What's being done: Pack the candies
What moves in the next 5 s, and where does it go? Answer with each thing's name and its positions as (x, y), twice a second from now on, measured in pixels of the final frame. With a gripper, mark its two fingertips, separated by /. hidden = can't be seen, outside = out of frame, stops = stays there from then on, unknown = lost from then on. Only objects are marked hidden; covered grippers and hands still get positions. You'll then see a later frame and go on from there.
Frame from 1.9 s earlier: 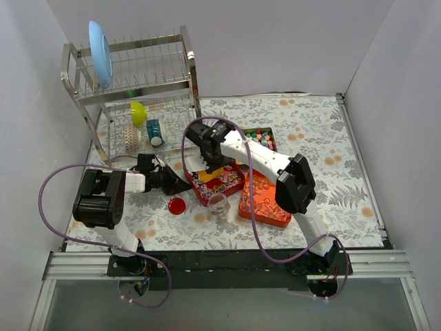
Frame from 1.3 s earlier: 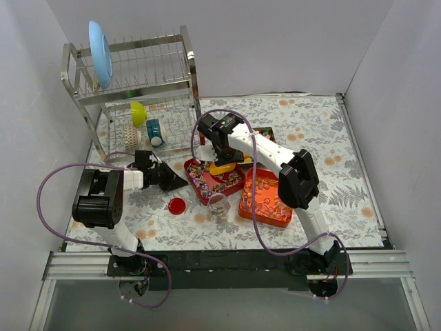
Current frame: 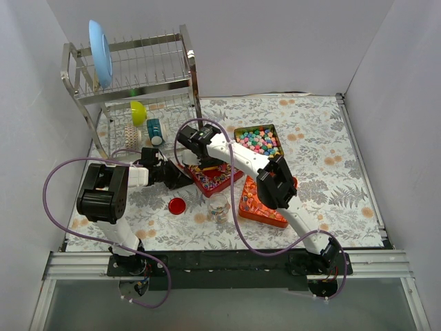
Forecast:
yellow plastic scoop: (211, 166) (213, 168) (210, 167) (208, 167) (208, 167) (207, 168) (204, 163) (216, 154) (237, 174) (235, 188) (232, 185)
robot's left gripper: (192, 182)/(193, 181) (191, 184)/(192, 183) (188, 185)/(188, 184) (187, 186)/(188, 185) (186, 187)/(187, 186) (183, 184)/(184, 183) (176, 181)/(177, 180) (175, 179)/(178, 175) stops
robot's right gripper: (226, 162)/(226, 157) (224, 167)/(224, 162) (224, 166)/(224, 161) (222, 167)/(222, 162) (220, 168)/(220, 163) (221, 168)/(221, 163) (220, 164)/(220, 159) (237, 154)/(236, 149) (260, 164)/(257, 158) (257, 170)/(253, 165) (253, 167)/(248, 162)

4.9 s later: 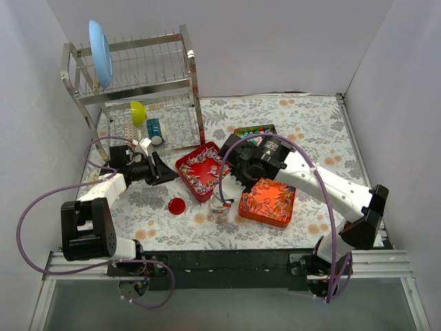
yellow plastic scoop: (233, 185) (227, 183) (223, 180) (220, 175) (217, 161) (211, 158) (212, 157) (213, 158) (212, 158) (213, 158) (228, 151)
robot's left gripper: (174, 178)/(178, 175) (174, 178)/(179, 175) (177, 179)/(182, 176) (177, 177)/(182, 175) (181, 161)/(186, 160) (193, 157)/(196, 155) (196, 163)/(196, 162) (196, 164)/(196, 164) (196, 164)/(196, 163) (196, 164)/(196, 163) (193, 166)/(194, 160)
robot's right gripper: (254, 167)/(249, 162) (248, 164)/(243, 159) (247, 168)/(241, 163) (251, 169)/(246, 165) (245, 148)/(244, 141) (230, 154)/(229, 147) (235, 156)/(239, 132) (233, 155)/(234, 132) (231, 165)/(231, 148) (230, 161)/(229, 153) (246, 149)/(247, 143)

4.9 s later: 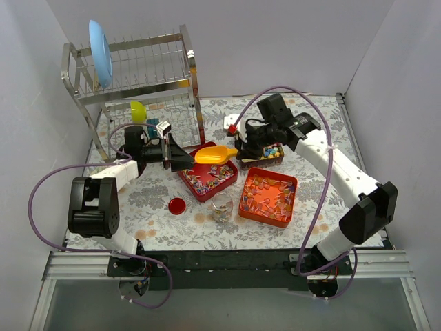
yellow plastic scoop: (218, 154) (267, 138) (280, 125) (274, 126) (267, 132) (261, 138) (268, 138) (277, 142) (276, 147) (271, 147) (264, 145)
robot's left gripper: (194, 165)/(195, 159) (189, 170)/(194, 164) (187, 175)/(193, 169) stops
robot's right gripper: (237, 156)/(237, 150) (287, 136)/(289, 130) (296, 118)/(297, 112) (286, 125)/(284, 119) (287, 127)/(284, 122) (275, 133)/(271, 128) (286, 125)/(283, 119) (292, 136)/(290, 130) (290, 145)/(290, 140) (286, 149)/(287, 144) (276, 146)/(278, 141)

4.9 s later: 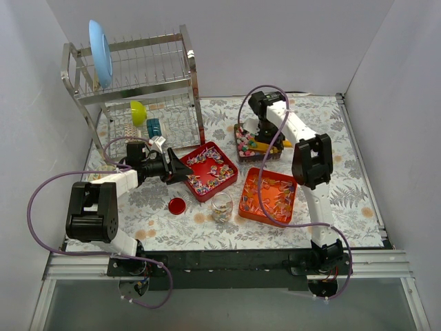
yellow plastic scoop: (266, 146) (257, 144) (248, 142) (248, 142) (252, 141) (255, 132) (251, 153) (247, 178) (244, 186) (239, 185) (230, 181)
dark tin of colorful star candies: (258, 142) (252, 141) (246, 140) (245, 140) (247, 141) stops
robot's left gripper: (188, 178)/(193, 172) (188, 179)/(194, 173) (183, 183)/(189, 177) (177, 180)/(183, 175) (175, 180)/(181, 176) (172, 179)/(179, 175) (169, 179)/(178, 175) stops
robot's right gripper: (282, 148)/(283, 143) (265, 145)/(266, 140) (260, 147)/(262, 143) (258, 148)/(260, 144) (264, 152)/(267, 148) (267, 142)/(269, 137) (272, 154)/(273, 148) (267, 180)/(265, 173) (267, 179)/(264, 173) (263, 174)/(259, 168) (258, 171)/(254, 166)

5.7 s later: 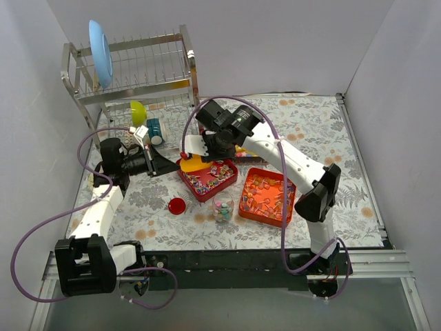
yellow plastic scoop: (202, 161) (222, 155) (242, 149) (262, 144) (267, 139) (275, 130) (273, 124) (270, 127) (269, 132) (269, 138) (267, 141)
robot's left gripper: (180, 166)/(180, 166) (177, 168)/(177, 168) (174, 173)/(177, 171) (175, 175)/(178, 173) (175, 173)/(178, 170) (175, 172)/(178, 169) (175, 176)/(178, 173) (174, 176)/(178, 173) (174, 176)/(178, 172) (173, 177)/(177, 173) (172, 179)/(176, 175)
robot's right gripper: (222, 158)/(221, 152) (234, 156)/(233, 149) (276, 140)/(279, 134) (282, 144)/(284, 139) (278, 143)/(281, 138) (293, 130)/(293, 124) (284, 121)/(284, 115) (286, 128)/(285, 122) (291, 128)/(289, 122) (287, 131)/(286, 126) (288, 140)/(288, 135)

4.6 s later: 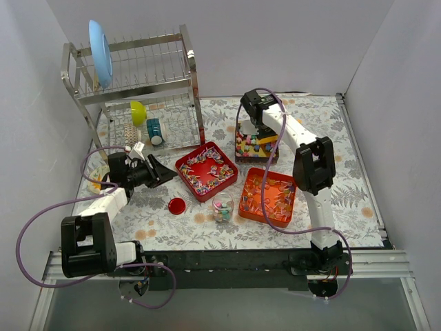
yellow plastic scoop: (267, 141) (267, 141) (267, 141) (266, 132) (232, 148) (216, 148) (212, 153) (212, 156) (212, 158) (211, 156) (210, 154)
robot's left gripper: (172, 177)/(177, 173) (172, 179)/(176, 175) (172, 179)/(177, 175) (178, 168)/(182, 161) (183, 152)/(187, 147) (190, 156)/(194, 152) (194, 152)/(194, 151) (195, 155)/(195, 155) (195, 161)/(195, 160) (194, 159)/(195, 158) (193, 159)/(194, 156)
robot's right gripper: (288, 132)/(287, 127) (287, 140)/(288, 135) (290, 145)/(291, 140) (287, 140)/(289, 135) (255, 152)/(254, 145) (235, 152)/(234, 146) (231, 153)/(230, 147) (232, 161)/(231, 138) (236, 157)/(235, 134) (233, 158)/(232, 145) (232, 154)/(232, 149)

